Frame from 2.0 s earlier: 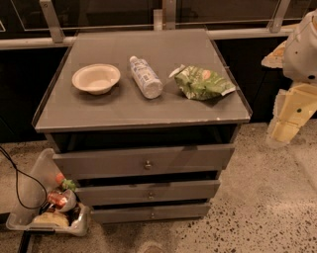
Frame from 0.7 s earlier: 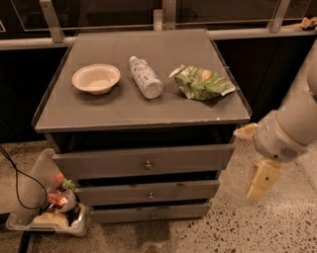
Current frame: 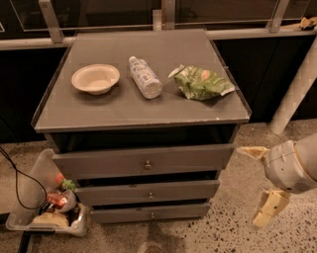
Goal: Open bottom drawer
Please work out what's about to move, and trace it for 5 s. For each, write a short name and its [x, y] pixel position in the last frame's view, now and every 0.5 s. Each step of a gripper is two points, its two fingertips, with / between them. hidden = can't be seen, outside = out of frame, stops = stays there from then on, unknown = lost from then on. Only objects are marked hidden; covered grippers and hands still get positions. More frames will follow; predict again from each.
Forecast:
robot gripper: [237, 150]/[256, 227] [229, 157]/[240, 230] [222, 171]/[223, 238] [219, 175]/[213, 233] [218, 176]/[209, 232] [207, 182]/[203, 237] [200, 192]/[200, 244] [198, 192]/[198, 243] [191, 190]/[193, 239] [187, 192]/[193, 240] [184, 195]/[194, 242]

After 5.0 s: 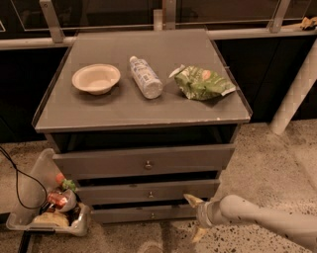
robot gripper: [184, 195]/[194, 242] [185, 199]/[195, 244] [187, 213]/[197, 251] [186, 211]/[195, 251] [186, 207]/[189, 248] [185, 202]/[181, 239] [184, 200]/[178, 240] [183, 200]/[178, 240] [182, 200]/[177, 240] [181, 200]/[176, 237] [179, 200]/[178, 238]

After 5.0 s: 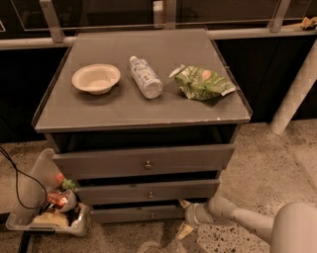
robot gripper: [179, 200]/[178, 238] [182, 200]/[180, 240] [182, 200]/[179, 236] [181, 200]/[177, 230] [181, 200]/[177, 223] [181, 201]/[177, 218] [180, 202]/[177, 218] [180, 206]/[178, 219] [179, 208]/[178, 219] stops

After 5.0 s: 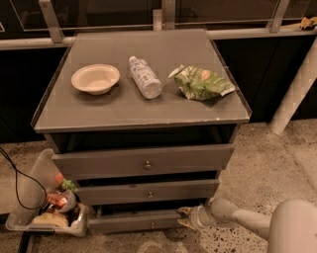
gray wooden drawer: [150, 217] [150, 217] [150, 216] [150, 217] [150, 217] [150, 220] [150, 224] [150, 224] [150, 225] stops
robot gripper: [177, 210]/[178, 220] [178, 208]/[179, 237] [181, 204]/[181, 243] [181, 203]/[180, 240] [178, 207]/[176, 229] [179, 215]/[179, 228] [181, 224]/[181, 238] [180, 224]/[181, 238] [180, 225]/[181, 242] [180, 227]/[180, 246] [182, 230]/[181, 245]

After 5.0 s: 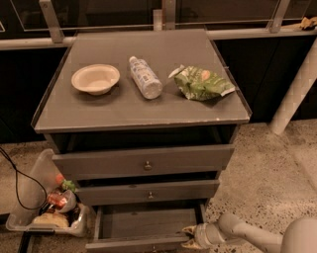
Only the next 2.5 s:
robot gripper: [182, 230]/[181, 245] [182, 234]/[182, 249] [182, 237]/[183, 251] [181, 237]/[183, 251] [182, 233]/[184, 251] [184, 227]/[186, 251]

